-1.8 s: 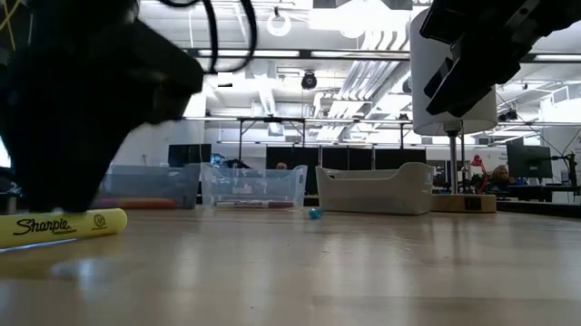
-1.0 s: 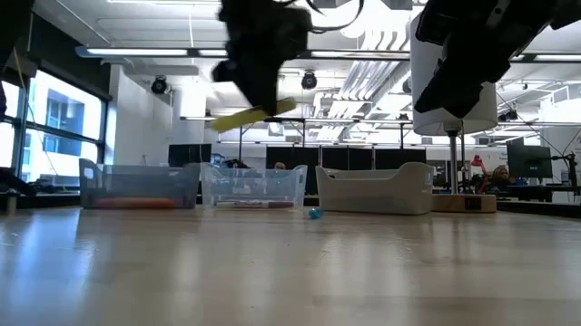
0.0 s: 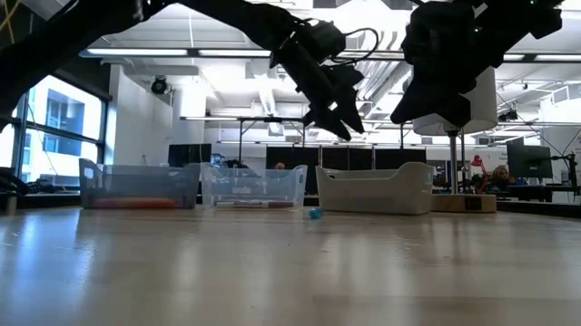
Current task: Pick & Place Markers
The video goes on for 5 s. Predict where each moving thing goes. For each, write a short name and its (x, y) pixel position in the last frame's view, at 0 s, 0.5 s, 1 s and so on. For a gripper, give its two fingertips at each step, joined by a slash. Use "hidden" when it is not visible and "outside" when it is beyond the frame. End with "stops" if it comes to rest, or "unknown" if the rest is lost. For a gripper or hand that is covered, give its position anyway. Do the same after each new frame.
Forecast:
blue marker: (315, 214) (315, 214) (315, 214) (315, 214) (315, 214) (315, 214) (316, 213) (317, 213) (314, 205) (296, 169) (248, 118)
robot's left gripper: (352, 139)/(363, 133) (335, 113)/(337, 111) (271, 150)/(271, 150) (173, 119)/(173, 119) (149, 105)/(149, 105) (132, 75)/(132, 75) (139, 80)/(139, 80) stops
robot's right gripper: (390, 120)/(390, 120) (396, 119)/(396, 119) (417, 115)/(417, 115) (394, 89)/(394, 89) (380, 81)/(380, 81) (377, 86)/(377, 86) (304, 131)/(304, 131) (314, 186)/(319, 186) (314, 223)/(328, 225) (319, 218)/(322, 218) (235, 92)/(237, 94)

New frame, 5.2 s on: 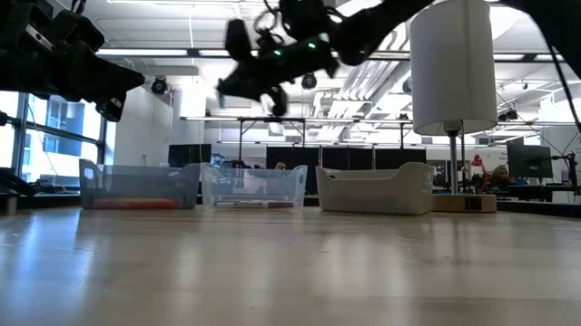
blue marker: (221, 94) (175, 148) (138, 198) stops
robot's right gripper: (217, 85)/(219, 87) (164, 123)/(169, 126) (160, 91)/(167, 98) (182, 99)/(183, 100) (281, 91)/(281, 91) (412, 65)/(412, 65) (460, 85)/(460, 85) (480, 94)/(480, 94) (491, 104)/(491, 104) stops

